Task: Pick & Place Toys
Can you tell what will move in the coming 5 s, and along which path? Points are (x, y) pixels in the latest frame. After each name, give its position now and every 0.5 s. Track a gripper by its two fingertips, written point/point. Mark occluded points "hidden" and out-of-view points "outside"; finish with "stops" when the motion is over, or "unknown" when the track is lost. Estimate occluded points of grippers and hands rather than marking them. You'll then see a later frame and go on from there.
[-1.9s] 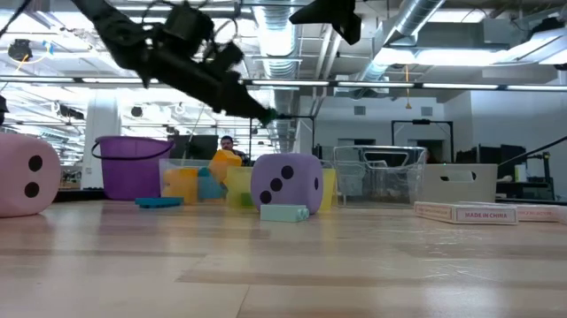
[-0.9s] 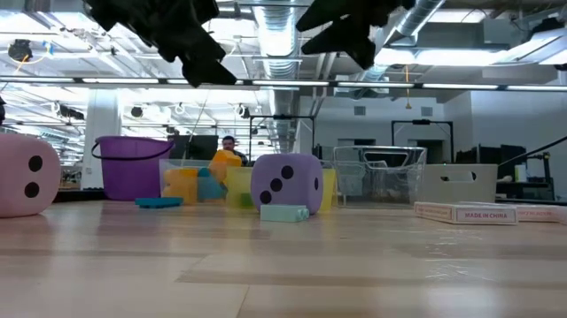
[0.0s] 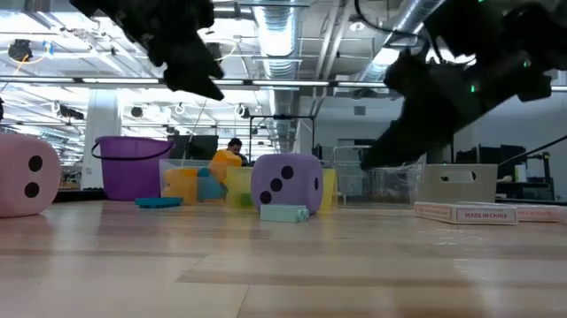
purple foam die: (287, 184) (287, 184) (287, 184) (289, 182) (291, 181) (292, 179) (283, 182) (276, 183) (272, 182) (267, 180) (266, 179)
robot's left gripper: (222, 99)/(222, 79) (239, 144)/(242, 132) (231, 185)/(233, 180) (249, 170)/(254, 161) (257, 164)/(263, 154) (268, 154)/(274, 138) (267, 154)/(273, 136) (232, 184)/(237, 172) (232, 185)/(242, 179) (241, 180)/(253, 171) (242, 179)/(253, 170)
robot's right gripper: (362, 161)/(360, 170) (339, 183)/(342, 191) (320, 219)/(328, 217) (314, 215)/(327, 214) (298, 207)/(312, 205) (292, 200)/(308, 202) (292, 200)/(310, 206) (292, 201)/(310, 206) (279, 186)/(298, 195) (272, 188)/(293, 196) (270, 185)/(293, 197)

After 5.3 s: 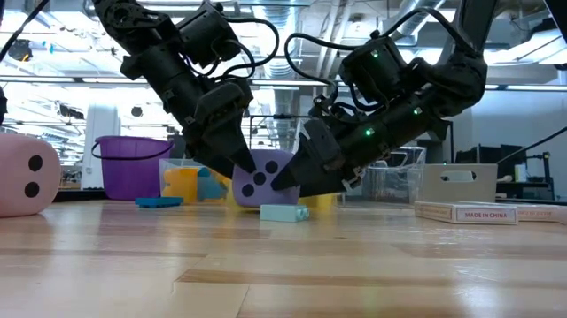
purple foam die: (266, 178) (272, 176) (271, 176) (263, 150) (325, 118) (367, 109) (362, 153) (356, 178) stops
robot's left gripper: (242, 179)/(253, 170) (249, 175)/(258, 164) (239, 180)/(247, 170) (204, 136)/(209, 123) (188, 97)/(194, 83) (194, 115)/(200, 106) (206, 128)/(220, 115) (225, 108)/(240, 90) (252, 66)/(264, 39) (258, 46)/(268, 16) (259, 41)/(268, 8)
robot's right gripper: (271, 188)/(293, 197) (270, 185)/(292, 197) (270, 183)/(291, 197) (263, 148)/(281, 170) (301, 79)/(327, 96) (356, 112)/(388, 114) (359, 116)/(389, 114) (335, 100)/(364, 108) (312, 70)/(340, 86) (306, 57)/(335, 80) (296, 22)/(323, 69)

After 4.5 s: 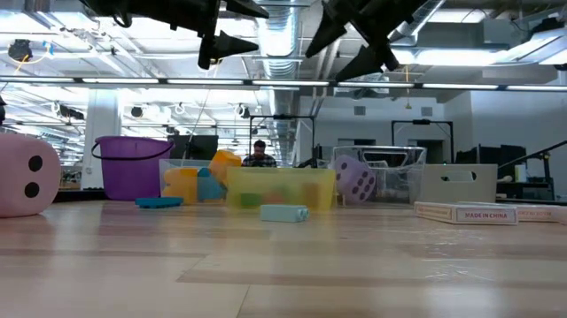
pink foam die: (16, 175) (16, 175) (16, 175) (15, 175) (9, 175) (4, 175) (2, 175) (2, 175) (15, 168) (47, 170) (71, 177)
robot's left gripper: (258, 46)/(268, 16) (259, 41)/(268, 8) (264, 34)/outside (214, 81)/(221, 35) (57, 144)/(50, 126) (0, 140)/outside outside outside (17, 129)/outside (174, 85)/(171, 39) (198, 42)/outside
robot's right gripper: (306, 57)/(335, 80) (296, 22)/(323, 69) outside/(319, 36) outside/(319, 18) outside/(313, 45) outside/(313, 50) outside/(313, 50) outside/(315, 53) outside/(317, 55) stops

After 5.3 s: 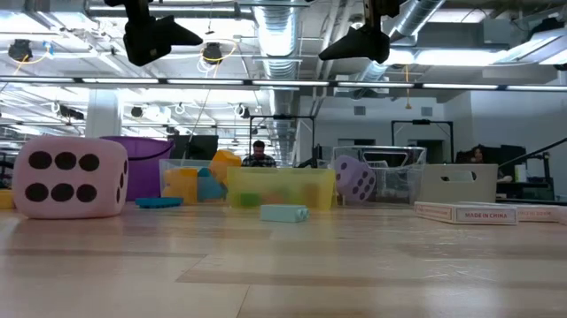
pink foam die: (71, 177) (71, 177) (71, 177) (71, 177) (71, 177) (71, 177) (71, 177) (71, 177) (71, 177) (64, 177) (38, 177)
robot's left gripper: (199, 40)/outside (212, 48)/(212, 4) (215, 54)/(214, 19) (171, 112)/(173, 93) (144, 128)/(160, 109) (103, 141)/(122, 133) (63, 142)/(66, 129) (91, 134)/(88, 115) (107, 139)/(101, 123) (111, 140)/(105, 124) (52, 143)/(44, 123)
robot's right gripper: (305, 3)/(320, 58) (304, 3)/(319, 58) (305, 4)/(320, 58) (305, 4)/(320, 58) (307, 7)/(321, 61) (319, 26)/(332, 73) (308, 22)/(321, 69) (303, 34)/(319, 83) (313, 57)/(324, 96) (309, 62)/(317, 95) (259, 103)/(268, 119)

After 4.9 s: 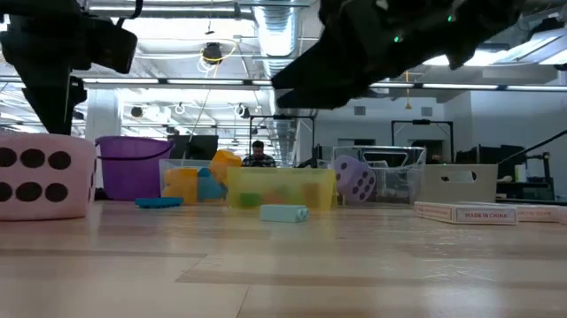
pink foam die: (38, 177) (39, 176) (39, 176) (40, 176) (65, 176) (91, 176) (112, 176) (115, 174) (117, 173) (96, 173) (60, 172)
robot's left gripper: (55, 145)/(48, 127) (64, 127)/(64, 103) outside outside (53, 178)/(33, 184) (82, 178)/(55, 179) (103, 173)/(81, 165) (112, 174)/(86, 170) (117, 180)/(91, 172) (96, 165)/(74, 146) (95, 68)/(92, 12)
robot's right gripper: (269, 87)/(275, 106) (227, 96)/(242, 114) (214, 74)/(232, 98) (210, 125)/(230, 135) (148, 162)/(176, 167) (113, 168)/(150, 172) (112, 170)/(149, 176) (110, 165)/(151, 178) (111, 165)/(153, 180) (118, 169)/(150, 181) (100, 131)/(133, 150)

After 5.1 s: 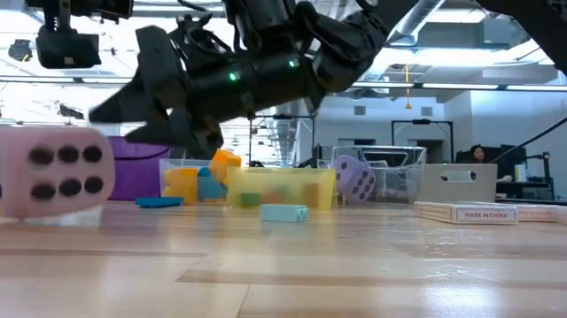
pink foam die: (53, 172) (50, 176) (50, 176) (50, 176) (50, 176) (86, 169) (101, 171) (120, 168) (131, 152) (146, 154) (147, 71)
robot's left gripper: (98, 62)/(98, 7) (58, 112)/(62, 81) (33, 137)/(35, 116) (6, 147)/outside (21, 167)/outside (49, 151)/(19, 108) (58, 152)/(33, 112) (67, 153)/(45, 115) (126, 129)/(93, 84) (177, 122)/(157, 68) (185, 12)/outside
robot's right gripper: (96, 119)/(128, 139) (112, 161)/(143, 178) (83, 148)/(133, 184) (89, 165)/(139, 204) (91, 169)/(141, 208) (97, 174)/(145, 212) (107, 180)/(153, 200) (115, 170)/(157, 180) (115, 170)/(156, 169) (118, 168)/(161, 183) (107, 69)/(148, 110)

